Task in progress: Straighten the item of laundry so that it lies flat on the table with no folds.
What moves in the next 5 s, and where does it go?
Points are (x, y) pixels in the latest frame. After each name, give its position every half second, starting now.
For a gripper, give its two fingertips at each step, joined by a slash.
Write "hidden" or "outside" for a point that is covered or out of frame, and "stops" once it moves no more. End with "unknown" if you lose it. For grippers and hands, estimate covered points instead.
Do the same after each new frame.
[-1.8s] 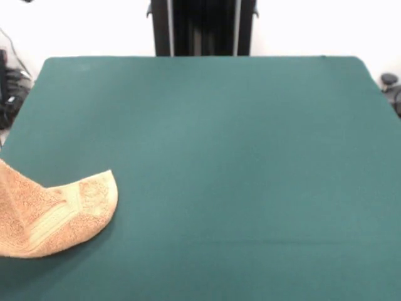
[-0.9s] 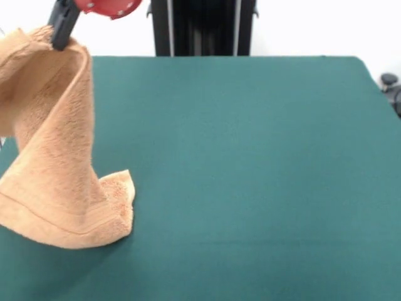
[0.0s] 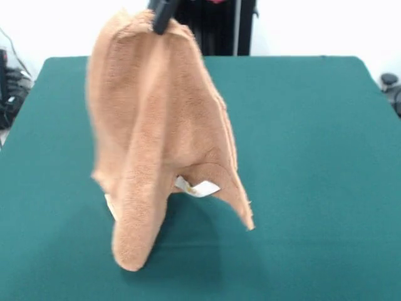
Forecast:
orange towel: (158, 130) (175, 134) (168, 129) (146, 129) (118, 111) (99, 85) (94, 69) (84, 71) (49, 92) (19, 148) (16, 165)
black two-finger gripper: (159, 32)/(152, 20) (180, 39)/(174, 27) (170, 33)/(163, 22) (144, 32)/(138, 20) outside outside outside outside outside outside outside

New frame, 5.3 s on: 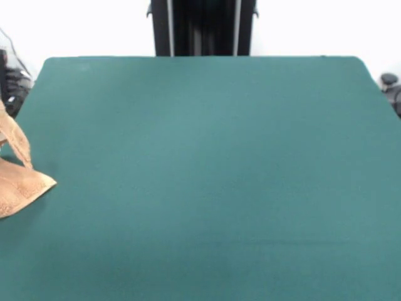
orange towel: (16, 173) (21, 157) (39, 127) (62, 112) (75, 111) (76, 113) (74, 113) (77, 111) (87, 108) (90, 112) (104, 120)
black two-finger gripper: outside outside outside (43, 7)/(40, 0) (73, 12)/(70, 3) (78, 18)/(74, 7) (72, 20)/(69, 9) (68, 16)/(65, 5) (64, 10)/(61, 1) (73, 16)/(70, 5) (113, 33)/(110, 18)

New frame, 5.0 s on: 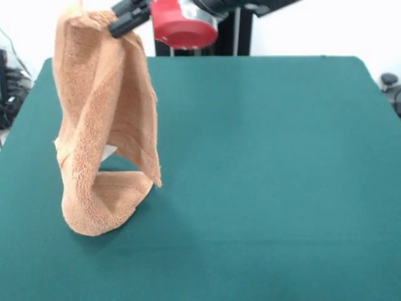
orange towel: (104, 120) (116, 149) (117, 169) (106, 178) (87, 183) (63, 181) (29, 192) (8, 171) (9, 116) (7, 34) (5, 15)
black two-finger gripper: (113, 33)/(110, 18) (141, 74)/(139, 58) (140, 103)/(141, 89) (96, 119)/(98, 105) (51, 128)/(55, 114) outside outside outside outside outside outside

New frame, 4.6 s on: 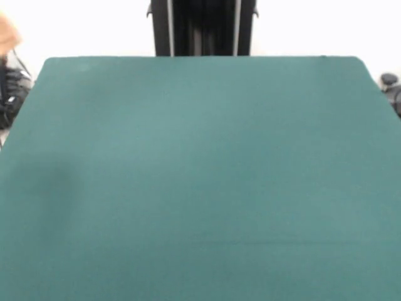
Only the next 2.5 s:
orange towel: (7, 34) (5, 10) hidden hidden hidden hidden

